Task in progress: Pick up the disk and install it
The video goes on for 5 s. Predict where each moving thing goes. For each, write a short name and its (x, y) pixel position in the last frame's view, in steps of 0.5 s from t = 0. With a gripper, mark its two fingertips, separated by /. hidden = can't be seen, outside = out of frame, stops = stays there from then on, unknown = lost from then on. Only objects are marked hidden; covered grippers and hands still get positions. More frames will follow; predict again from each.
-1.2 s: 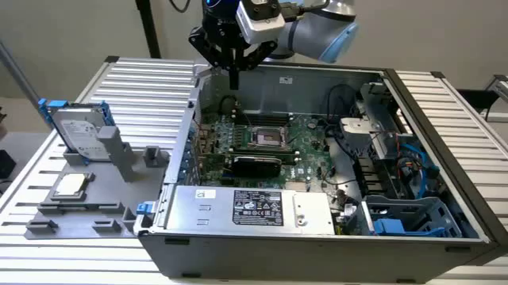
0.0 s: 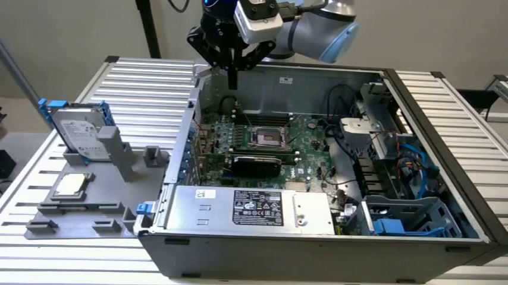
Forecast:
black robot gripper: (230, 89)/(235, 89) (216, 88)/(221, 88) (203, 88)/(208, 87) (189, 87)/(194, 87) (175, 87)/(180, 86) (162, 86)/(166, 85) (148, 85)/(153, 84) (134, 85)/(139, 83) (120, 84)/(125, 83) (107, 84)/(112, 82) (94, 84)/(99, 81)

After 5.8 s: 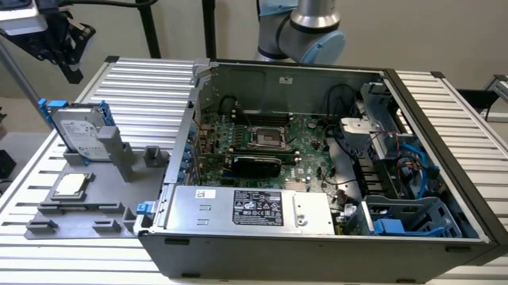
black robot gripper: (73, 83)/(79, 80) (60, 83)/(66, 80) (50, 82)/(57, 80) (45, 82)/(51, 79) stops

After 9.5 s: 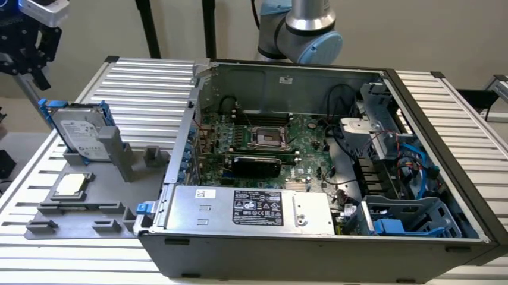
black robot gripper: (43, 89)/(48, 87) (43, 90)/(48, 87) (44, 91)/(48, 87) (44, 91)/(48, 87) (44, 92)/(48, 88) (44, 92)/(49, 88) (44, 92)/(49, 88) (45, 93)/(50, 89) (46, 94)/(52, 90) (47, 95)/(53, 90) (46, 99)/(56, 88)

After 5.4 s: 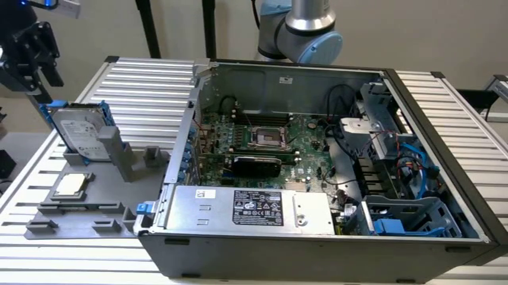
black robot gripper: (45, 103)/(58, 85) (48, 107)/(60, 89) (50, 111)/(63, 93) (53, 115)/(65, 97) (55, 118)/(66, 100) (56, 121)/(67, 103) (58, 124)/(69, 106) (60, 127)/(70, 108) stops

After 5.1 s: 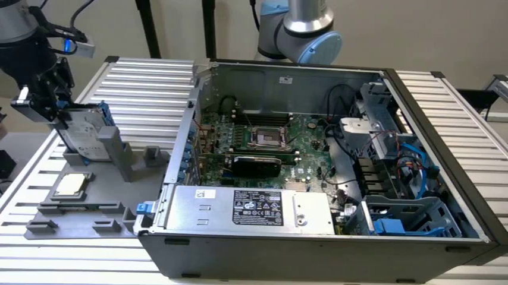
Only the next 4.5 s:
black robot gripper: (62, 128)/(72, 110) (63, 127)/(70, 114) (63, 126)/(69, 117) stops

